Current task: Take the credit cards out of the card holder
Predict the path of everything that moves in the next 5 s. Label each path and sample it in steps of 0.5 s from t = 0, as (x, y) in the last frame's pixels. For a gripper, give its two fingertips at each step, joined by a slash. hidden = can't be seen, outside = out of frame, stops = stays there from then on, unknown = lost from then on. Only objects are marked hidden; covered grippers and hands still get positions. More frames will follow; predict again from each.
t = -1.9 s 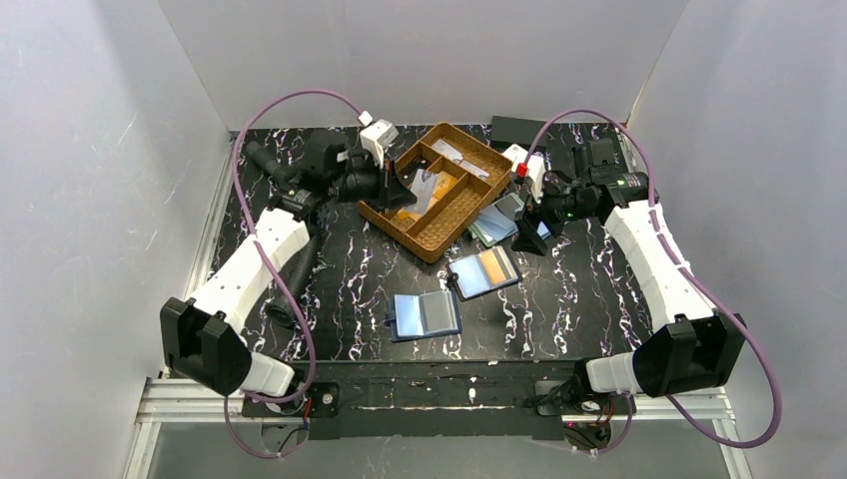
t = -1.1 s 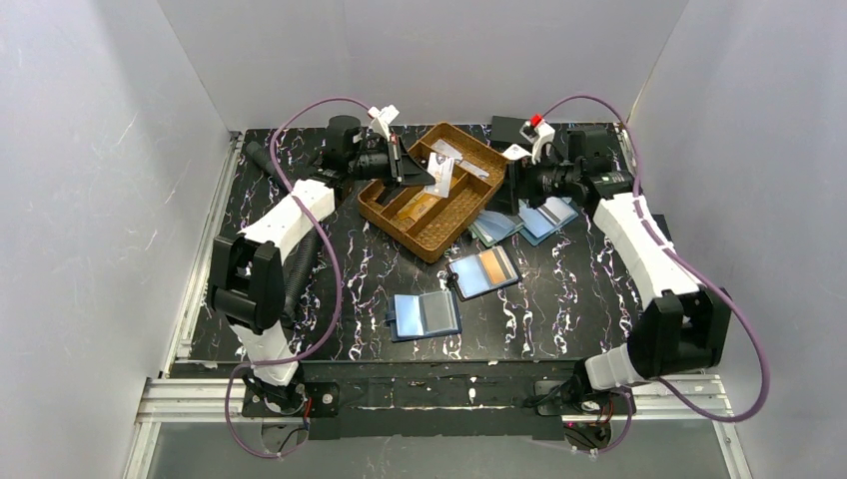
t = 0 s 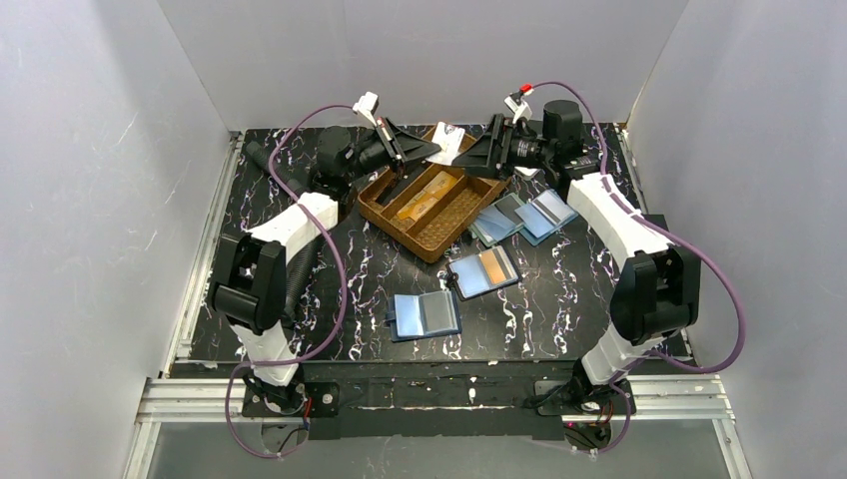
white card: (446, 144) (447, 144) (450, 148) (453, 153) (470, 140) (478, 132) (477, 145) (475, 162) stops
robot's left gripper: (441, 149)/(442, 148) (447, 153)/(447, 153) (447, 157)/(448, 157) (450, 158)/(450, 158) (403, 182)/(409, 169) (345, 207)/(368, 194) (340, 220)/(366, 208) (337, 223)/(363, 211) (334, 224)/(358, 209) (352, 246)/(371, 229) (386, 286)/(414, 277)
robot's right gripper: (451, 162)/(463, 170) (453, 154)/(463, 161) (455, 152)/(463, 158) (461, 154)/(461, 154) (478, 142)/(478, 142) (483, 130)/(483, 130) (485, 151)/(485, 151) (479, 170)/(479, 170) (490, 148)/(498, 141) (482, 166)/(491, 152) (524, 220)/(534, 209)

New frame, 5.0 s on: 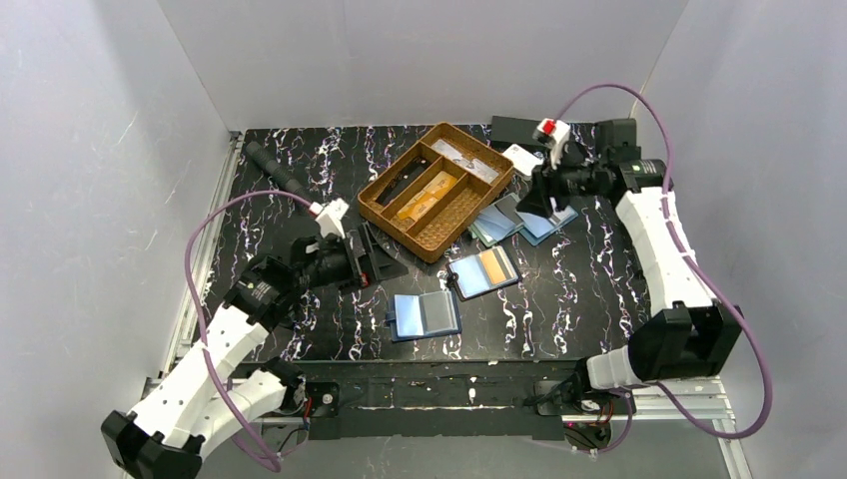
robot's left gripper: (381, 279)/(407, 268) (396, 308)/(431, 304) (407, 328)/(447, 327) (420, 320)/(454, 319) (422, 313)/(446, 313) (427, 311)/(446, 310) (429, 311)/(434, 310) (421, 318)/(422, 318) stops
robot's right gripper: (515, 207)/(524, 195) (531, 236)/(541, 226) (525, 260)/(534, 251) (519, 259)/(526, 250) (513, 276)/(518, 266) (513, 276)/(518, 265) (513, 278)/(518, 267) (510, 284)/(514, 272) (474, 305)/(474, 299) (442, 291)/(448, 286) (440, 301)/(449, 298)

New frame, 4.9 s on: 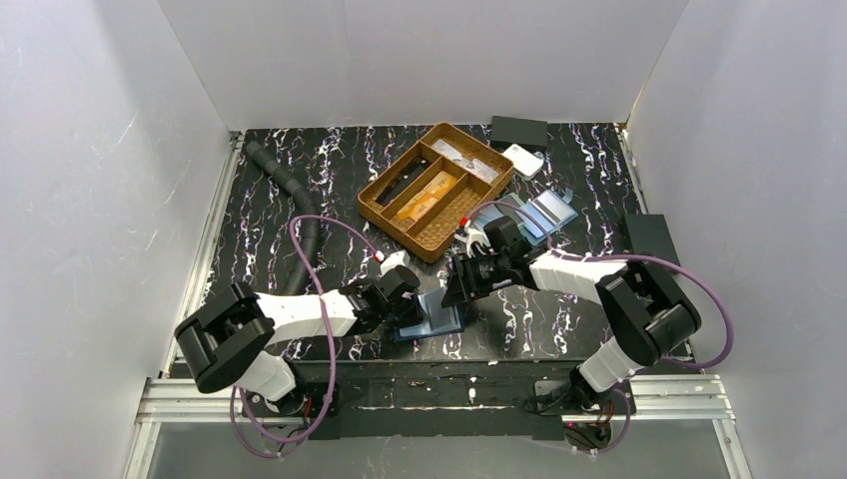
robot's right gripper: (441, 305)/(450, 303) (439, 300)/(447, 297) (441, 297)/(449, 293) (442, 301)/(450, 298) (442, 300)/(450, 298) (437, 300)/(442, 299) (434, 303)/(440, 303) (433, 306)/(437, 307) (427, 304)/(432, 304) (423, 304)/(428, 304) (419, 306)/(423, 307)

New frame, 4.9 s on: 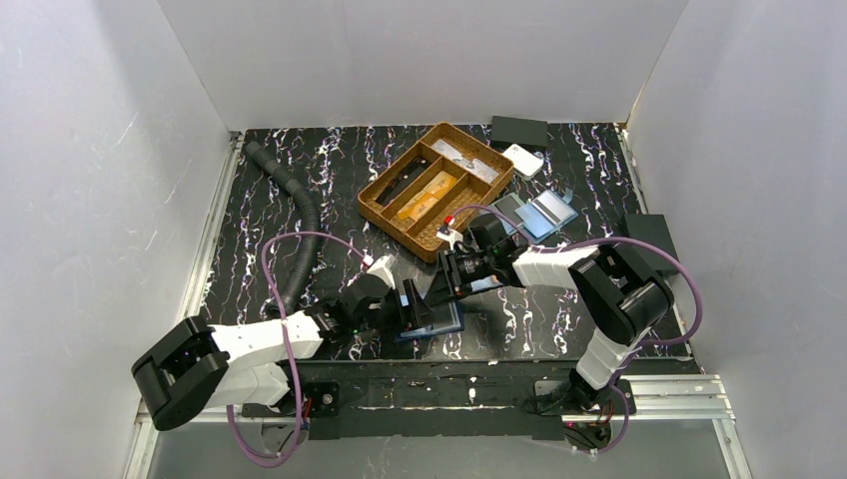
blue card holder with grey sleeves: (429, 315) (428, 315) (428, 316) (425, 317) (424, 314) (429, 305) (432, 297) (435, 294) (438, 294) (433, 300) (419, 320)
black card: (443, 314) (443, 314) (442, 314) (440, 314) (439, 311) (443, 305) (446, 297) (449, 294) (453, 294) (448, 300) (444, 301)
robot's left gripper: (418, 322)/(438, 317) (419, 325)/(434, 321) (411, 323)/(422, 318) (407, 313)/(411, 311) (410, 310)/(410, 310) (412, 308)/(412, 308) (423, 297)/(423, 297) (426, 292)/(426, 292) (430, 292)/(430, 292) (429, 293)/(431, 292) (420, 304)/(420, 304)
robot's right gripper: (422, 304)/(426, 304) (418, 307)/(422, 307) (419, 305)/(423, 304) (432, 302)/(434, 297) (441, 302)/(442, 296) (444, 310)/(444, 300) (444, 304)/(444, 295) (443, 299)/(444, 294) (442, 294)/(442, 292) (445, 293)/(445, 293) (449, 300)/(449, 300)

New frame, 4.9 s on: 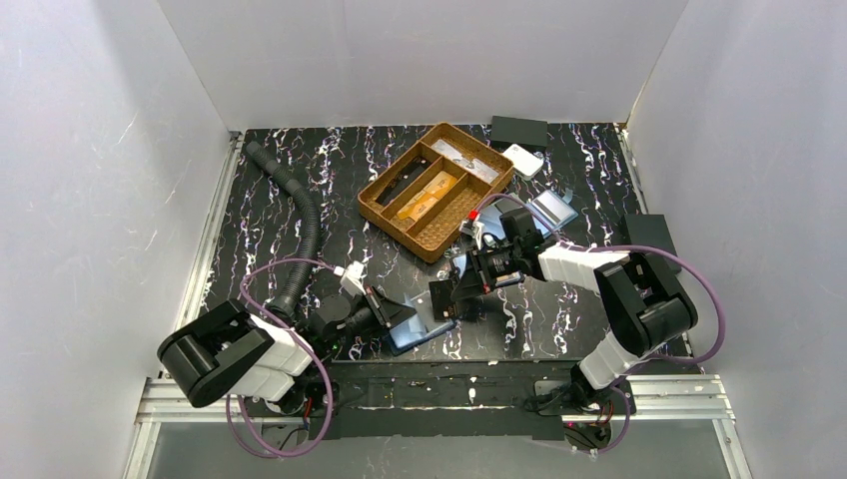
blue card holder with grey sleeves: (420, 320) (415, 319) (399, 325) stops
black card: (443, 300) (446, 302) (450, 296) (452, 294) (453, 294) (454, 290) (453, 291) (409, 228) (390, 160) (389, 173) (392, 176)
robot's left gripper: (414, 309)/(415, 308) (398, 314)/(400, 312) (365, 331)/(380, 319) (359, 313)/(383, 302) (416, 291)/(439, 293) (448, 292)/(452, 293) (442, 292)/(442, 292) (394, 206)/(395, 206) (387, 172)/(388, 173) stops
robot's right gripper: (451, 297)/(451, 297) (455, 299)/(455, 299) (459, 292)/(459, 292) (461, 292)/(461, 292) (462, 290)/(462, 290) (462, 286)/(462, 286) (474, 286)/(475, 269) (506, 255)/(511, 229) (518, 260)/(524, 236) (516, 265)/(523, 244) (514, 265)/(521, 244)

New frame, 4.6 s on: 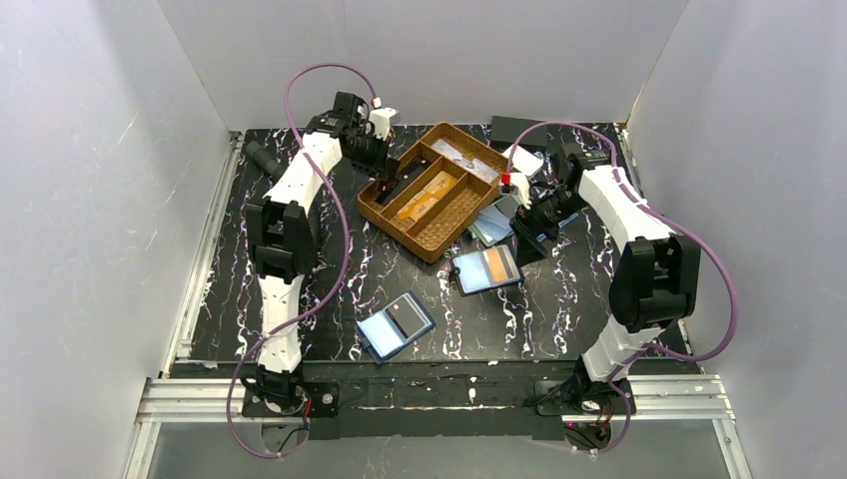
robot's left gripper: (386, 178)/(387, 179) (389, 173)/(390, 173) (389, 172)/(394, 174) (357, 146)/(384, 151) (333, 205)/(359, 191) (344, 264)/(364, 246) (374, 303)/(396, 285) (377, 330)/(399, 312) (391, 327)/(413, 315) (395, 326)/(418, 314) (384, 328)/(404, 314)
robot's right gripper: (516, 264)/(523, 242) (514, 265)/(522, 244) (514, 266)/(521, 246) (515, 266)/(524, 244) (519, 269)/(529, 244) (522, 275)/(533, 252) (523, 283)/(534, 261) (515, 308)/(521, 283) (503, 290)/(513, 265) (456, 293)/(463, 274) (443, 293)/(450, 277)

